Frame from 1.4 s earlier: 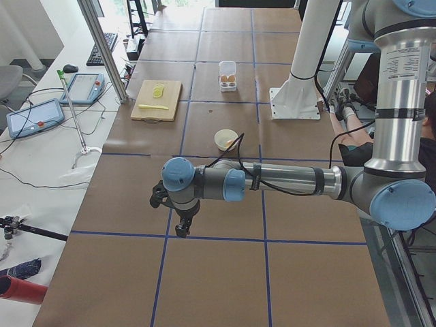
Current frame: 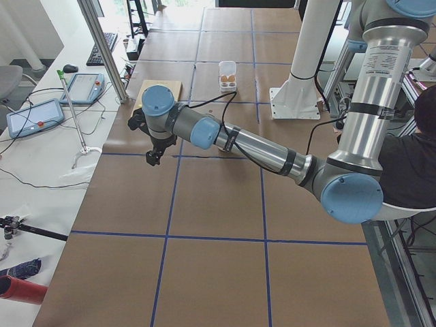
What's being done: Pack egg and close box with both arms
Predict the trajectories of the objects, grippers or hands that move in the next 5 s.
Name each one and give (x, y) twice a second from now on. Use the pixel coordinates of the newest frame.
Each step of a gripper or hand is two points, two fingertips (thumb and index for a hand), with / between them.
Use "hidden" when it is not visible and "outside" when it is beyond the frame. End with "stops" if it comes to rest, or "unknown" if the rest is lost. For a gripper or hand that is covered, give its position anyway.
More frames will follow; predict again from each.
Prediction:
robot's left gripper: (159, 163)/(174, 145) (185, 129)/(191, 111) (212, 125)/(210, 110) (225, 133)/(220, 121) (227, 139)/(223, 129) (228, 142)/(224, 133) (229, 145)/(225, 137) (231, 146)/(227, 138) stops

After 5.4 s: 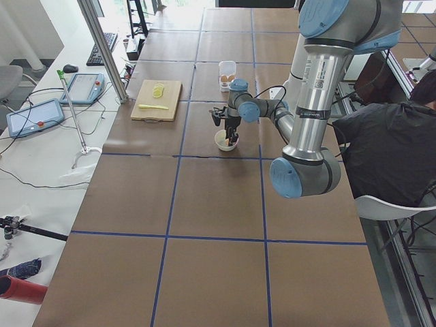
brown egg: (229, 142) (224, 126) (220, 109) (218, 95) (219, 84) (222, 78) (223, 76) (223, 77) (223, 78) hidden hidden
hand on the left: outside outside (411, 265)/(403, 273) (412, 264)/(404, 273) (414, 263)/(408, 271) (420, 252)/(414, 260) (423, 245)/(418, 253) outside outside outside outside
robot's left gripper: (230, 146)/(228, 140) (229, 139)/(227, 133) (224, 121)/(222, 114) (215, 95)/(213, 88) (217, 88)/(217, 80) (221, 80)/(222, 73) (224, 81)/(225, 74) (224, 82)/(225, 75) (224, 82)/(226, 68) (219, 78)/(221, 64) (211, 83)/(215, 70)
robot's right gripper: (224, 5)/(224, 1) (223, 5)/(224, 1) (221, 3)/outside (220, 1)/outside (220, 1)/outside (219, 0)/outside (219, 0)/outside (218, 0)/outside (219, 0)/outside (218, 4)/outside (214, 23)/(215, 20)

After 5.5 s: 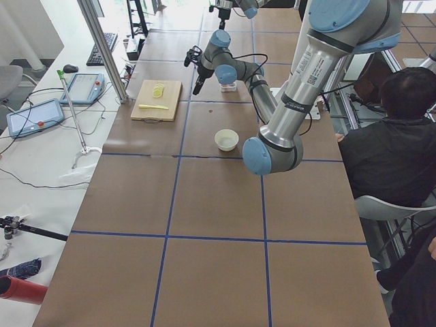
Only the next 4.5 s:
hand on the left: (432, 243)/(429, 249) outside outside outside outside outside outside outside (351, 286)/(337, 293) (351, 287)/(338, 293)
hand on the right: outside outside outside outside outside outside outside outside (434, 156)/(429, 159) (434, 126)/(429, 127)
robot's left gripper: (195, 94)/(200, 82) (186, 107)/(191, 95) (183, 109)/(189, 97) (184, 113)/(189, 101) (181, 133)/(189, 120) (160, 167)/(172, 153) (151, 197)/(165, 180) (156, 217)/(171, 198) (170, 234)/(184, 213) (174, 241)/(188, 220)
robot's right gripper: (220, 42)/(221, 41) (229, 61)/(229, 61) (231, 73)/(231, 73) (230, 80)/(230, 80) (218, 72)/(219, 71) (202, 51)/(204, 46) (203, 25)/(202, 20) (209, 7)/(206, 2) (218, 5)/(216, 0) (220, 1)/outside

